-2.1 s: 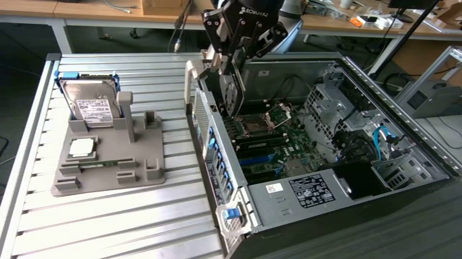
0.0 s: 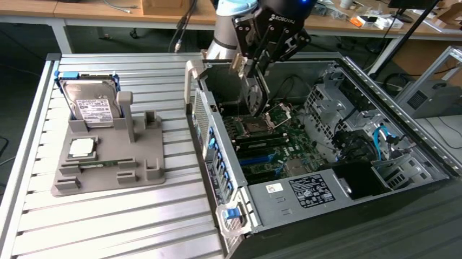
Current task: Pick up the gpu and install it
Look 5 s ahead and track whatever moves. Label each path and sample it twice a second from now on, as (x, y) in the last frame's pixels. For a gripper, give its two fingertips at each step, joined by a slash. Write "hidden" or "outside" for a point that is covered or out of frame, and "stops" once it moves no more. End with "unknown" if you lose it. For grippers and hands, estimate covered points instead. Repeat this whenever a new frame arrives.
green graphics card with black fan: (251, 85) (258, 85) (264, 84) (271, 84) (276, 86) (280, 87) (284, 89) (289, 92) (292, 94) (296, 95) (300, 96)
gripper: (258, 74)/(250, 73) (265, 75)/(256, 74) (272, 75)/(264, 74) (278, 76)/(270, 75) (283, 78)/(276, 77) (289, 81)/(281, 80) (293, 84)/(286, 83) (296, 87)/(289, 86) (300, 89)/(293, 88) (304, 91)/(297, 90) (307, 93)/(301, 92)

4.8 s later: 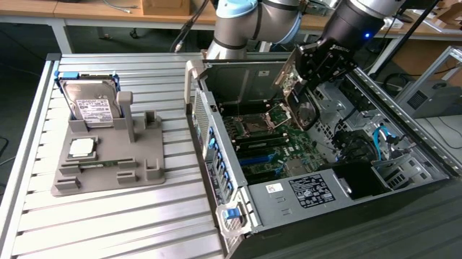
green graphics card with black fan: (299, 96) (301, 97) (302, 98) (303, 99) (306, 99) stops
gripper: (306, 93)/(299, 92) (309, 95)/(302, 94) (310, 96)/(304, 95) (311, 96)/(304, 95) (314, 96)/(307, 95) stops

